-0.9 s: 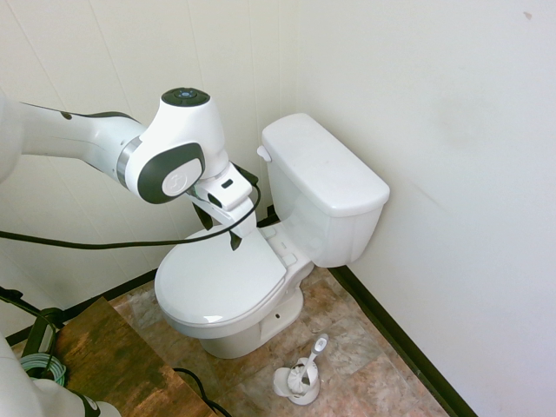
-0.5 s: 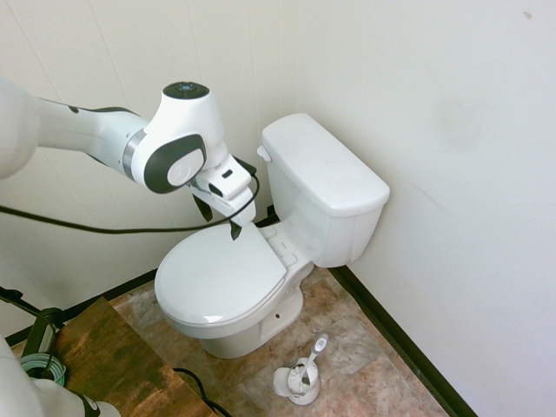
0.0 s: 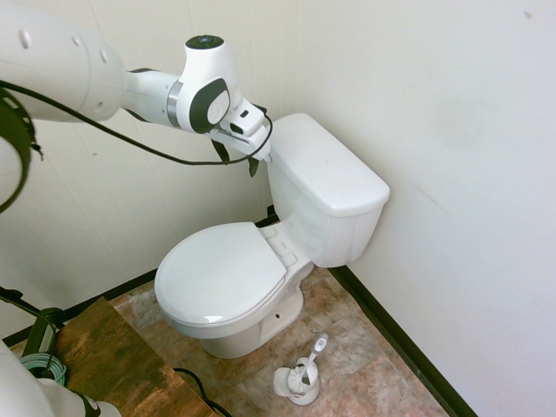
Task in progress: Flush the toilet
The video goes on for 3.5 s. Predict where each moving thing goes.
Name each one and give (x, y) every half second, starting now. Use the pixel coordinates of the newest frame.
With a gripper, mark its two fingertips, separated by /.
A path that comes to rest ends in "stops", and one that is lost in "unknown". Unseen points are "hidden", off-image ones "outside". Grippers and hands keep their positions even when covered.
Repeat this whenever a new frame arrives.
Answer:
robot gripper: (227, 164)/(252, 177) (237, 157)/(260, 168) (243, 146)/(263, 156) (253, 146)/(264, 151) (258, 149)/(261, 150) (259, 155)/(261, 156) (257, 151)/(259, 152) (253, 137)/(255, 139)

